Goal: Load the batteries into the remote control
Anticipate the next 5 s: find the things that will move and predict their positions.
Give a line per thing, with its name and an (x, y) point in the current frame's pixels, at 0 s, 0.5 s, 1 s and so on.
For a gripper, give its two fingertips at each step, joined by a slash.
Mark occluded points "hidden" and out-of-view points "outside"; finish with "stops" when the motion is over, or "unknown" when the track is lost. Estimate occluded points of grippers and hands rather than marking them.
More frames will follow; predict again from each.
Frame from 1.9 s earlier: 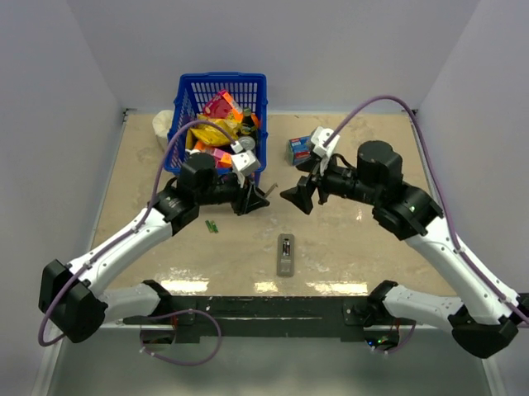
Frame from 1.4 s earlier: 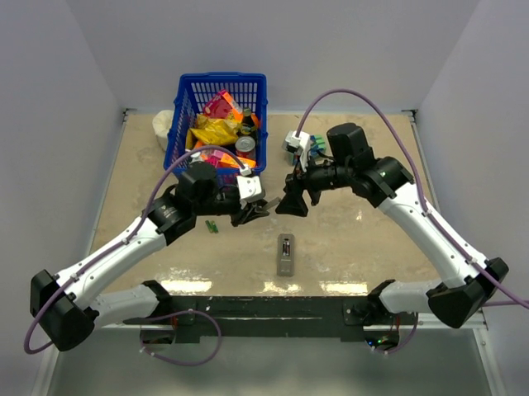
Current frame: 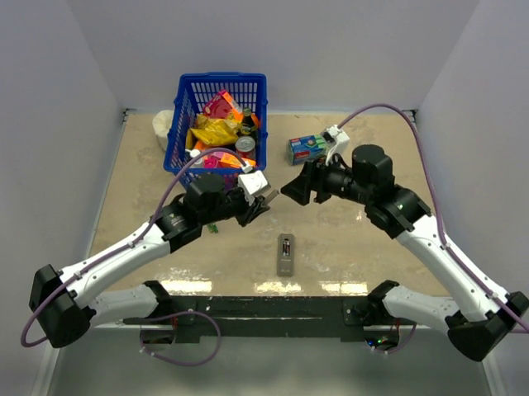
grey remote control: (285, 255) (285, 255) (285, 255) (285, 255) (285, 255) hidden hidden hidden hidden hidden (264, 247)
grey battery cover: (270, 197) (272, 195) (273, 193) (275, 193) (299, 184) hidden hidden (327, 193) (314, 204) (295, 221) (280, 236)
robot's left gripper: (265, 200)/(269, 206) (266, 195)/(272, 200) (267, 196)/(273, 201) (270, 198)/(276, 203) (265, 196)/(288, 213) (277, 237)/(302, 250) (273, 255)/(294, 266) (263, 247)/(275, 256) (246, 241)/(257, 251) (251, 243)/(262, 256) (239, 236)/(258, 250)
robot's right gripper: (282, 188)/(297, 182) (270, 180)/(283, 183) (272, 179)/(283, 182) (275, 184)/(278, 185) (293, 176)/(294, 176) (348, 160)/(349, 160) (354, 165)/(355, 166) (339, 173)/(340, 173) (305, 199)/(306, 199) (295, 211)/(295, 211) (277, 228)/(278, 228)

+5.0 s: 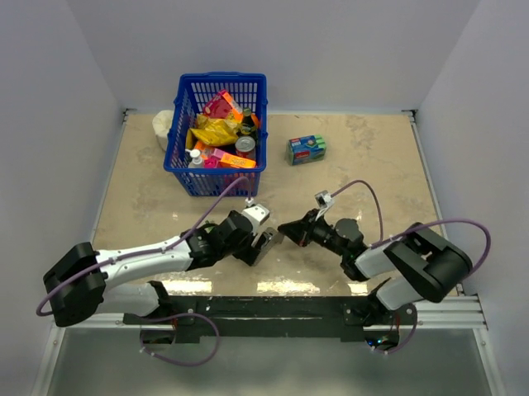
grey battery cover: (280, 237) (272, 224) (266, 221) (265, 236) (265, 240) stops
robot's left gripper: (239, 236)/(259, 250) (234, 248)/(247, 254) (235, 248)/(248, 254) (235, 248)/(248, 254) (236, 249)/(249, 254) (239, 249)/(250, 254) (239, 249)/(250, 254) (239, 249)/(250, 254) (239, 249)/(251, 254) (241, 248)/(252, 253) (242, 246)/(254, 250)
robot's right gripper: (278, 226)/(279, 226) (269, 234)/(269, 234) (265, 212)/(265, 212) (263, 225)/(264, 225) (264, 230)/(264, 230) (263, 231)/(263, 230) (263, 228)/(264, 227) (262, 230)/(262, 230) stops

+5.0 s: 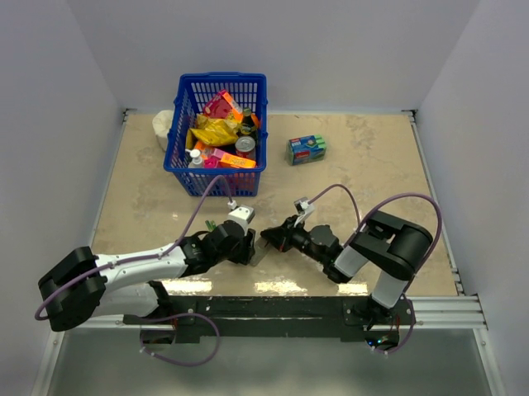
robot's left gripper: (242, 246)/(254, 250) (244, 245)/(255, 250) (245, 245)/(257, 249) (245, 245)/(257, 249) (246, 244)/(258, 248) (250, 240)/(262, 244) (252, 236)/(263, 241) (254, 236)/(265, 241) (246, 219)/(261, 223) (170, 159)/(197, 154) (64, 149)/(103, 130)
robot's right gripper: (261, 232)/(262, 232) (262, 233)/(264, 232) (262, 239)/(269, 236) (260, 236)/(270, 229) (262, 226)/(273, 219) (268, 229)/(280, 223) (269, 237)/(280, 232) (271, 236)/(276, 234) (276, 212)/(291, 207) (337, 150)/(370, 153) (420, 127)/(461, 139)

